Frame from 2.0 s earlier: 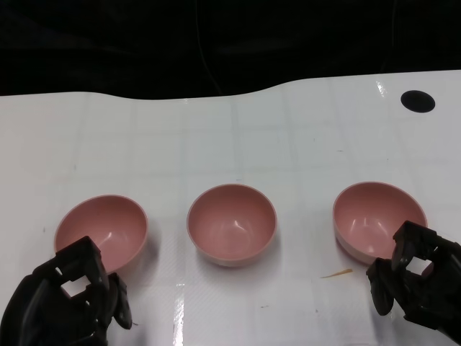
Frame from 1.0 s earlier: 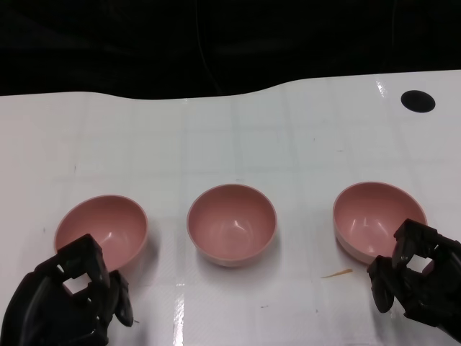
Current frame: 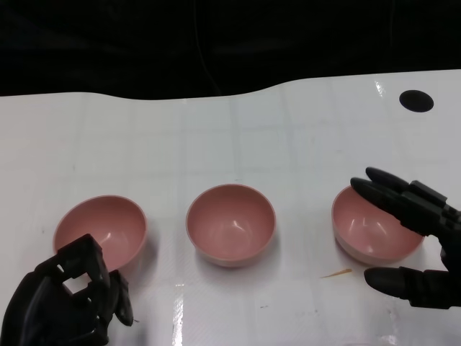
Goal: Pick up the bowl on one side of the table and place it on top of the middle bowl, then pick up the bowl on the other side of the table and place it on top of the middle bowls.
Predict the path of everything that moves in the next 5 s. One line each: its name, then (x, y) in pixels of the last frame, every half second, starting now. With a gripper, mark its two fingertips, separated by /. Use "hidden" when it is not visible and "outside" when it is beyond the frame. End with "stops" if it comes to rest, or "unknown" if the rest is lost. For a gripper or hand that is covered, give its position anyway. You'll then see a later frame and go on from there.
pink bowl: (379, 223) (379, 223) (379, 223) (379, 222) (380, 219) (380, 211) (374, 211) (355, 188) (313, 168) (264, 175) (236, 195)
left gripper: (129, 324)/(108, 287) (129, 325)/(108, 286) (130, 325)/(109, 287) (129, 323)/(108, 285) (129, 322)/(107, 284) (129, 322)/(108, 283) (134, 320)/(115, 283) (137, 320)/(118, 284) stops
right gripper: (366, 275)/(352, 182) (372, 281)/(354, 181) (373, 291)/(350, 198) (372, 288)/(348, 206) (370, 276)/(350, 212) (365, 260)/(352, 222) (362, 256)/(360, 227) (348, 236)/(347, 211) (315, 222)/(312, 198) (277, 232)/(269, 212) (255, 251)/(244, 233)

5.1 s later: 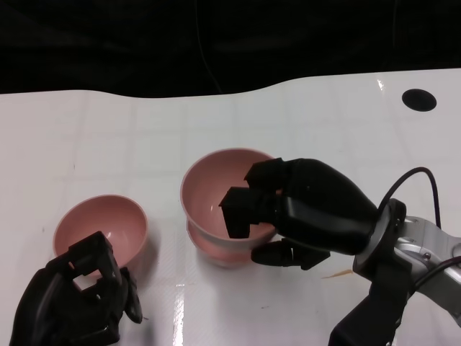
pink bowl: (231, 200) (233, 201) (235, 203) (237, 208) (235, 222) (234, 224) (232, 219) stops
right gripper: (252, 255)/(240, 238) (252, 254)/(239, 236) (252, 254)/(239, 236) (253, 259)/(240, 241) (254, 273)/(241, 256) (253, 276)/(239, 258) (251, 272)/(230, 250) (250, 273)/(211, 241) (256, 278)/(205, 223) (263, 276)/(207, 203) (273, 265)/(222, 183)

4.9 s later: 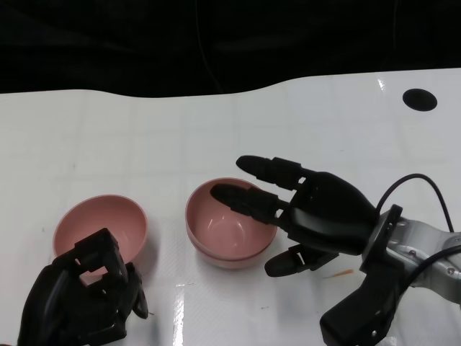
left gripper: (145, 318)/(126, 282) (145, 318)/(126, 282) (140, 316)/(122, 281) (136, 316)/(116, 281) (132, 316)/(112, 280) (119, 311)/(99, 278) (108, 292)/(97, 265) (117, 281)/(128, 225) (121, 296)/(128, 213) (126, 296)/(133, 224) (126, 291)/(135, 236)
right gripper: (266, 269)/(212, 190) (304, 250)/(262, 155) (355, 265)/(337, 178) (362, 253)/(348, 212) (365, 286)/(353, 251) (373, 304)/(377, 260) (372, 300)/(383, 253) (369, 302)/(380, 254) (366, 303)/(377, 256) (363, 304)/(373, 257) (361, 304)/(371, 257)

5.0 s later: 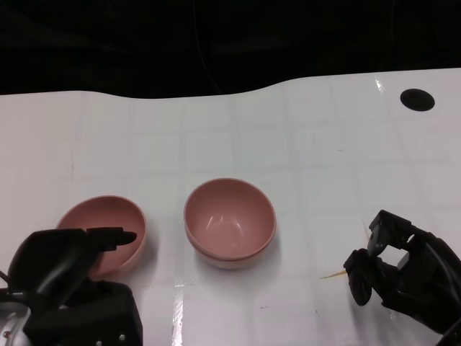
pink bowl: (102, 237) (102, 231) (102, 224) (115, 193) (131, 156) (174, 130) (204, 140) (219, 172) (218, 198) (223, 201) (225, 200)
left gripper: (126, 291)/(135, 236) (128, 278)/(132, 233) (130, 266)/(129, 231) (135, 239)/(132, 205) (141, 210)/(136, 175) (178, 188)/(178, 154) (198, 192)/(206, 163) (201, 214)/(220, 192) (202, 234)/(223, 223) (207, 237)/(229, 231) (217, 245)/(236, 222)
right gripper: (361, 304)/(371, 257) (361, 305)/(370, 258) (360, 305)/(368, 258) (360, 306)/(368, 258) (360, 306)/(367, 258) (357, 306)/(365, 259) (353, 306)/(361, 260) (349, 306)/(357, 260) stops

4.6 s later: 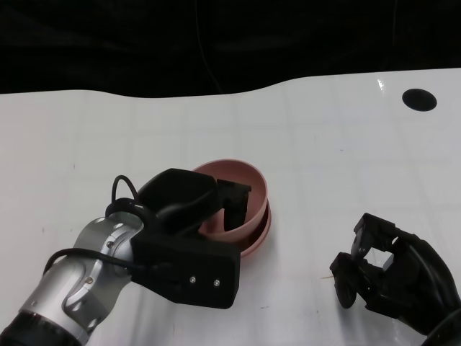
pink bowl: (226, 218) (226, 213) (226, 207) (228, 206) stops
pink bowl: (226, 224) (227, 220) (227, 216) (229, 214) stops
left gripper: (209, 237)/(230, 231) (219, 247)/(238, 220) (229, 257)/(245, 209) (231, 260)/(247, 206) (234, 261)/(250, 203) (239, 254)/(256, 191) (229, 231)/(244, 158) (146, 193)/(161, 128) (125, 215)/(129, 159) (119, 252)/(110, 205) (113, 290)/(91, 252)
right gripper: (346, 307)/(354, 261) (346, 307)/(354, 261) (346, 308)/(354, 262) (346, 309)/(354, 262) (347, 309)/(354, 263) (348, 310)/(355, 263) (348, 308)/(355, 262) (350, 307)/(356, 261) (352, 307)/(359, 261) (354, 306)/(361, 260) (356, 306)/(364, 259)

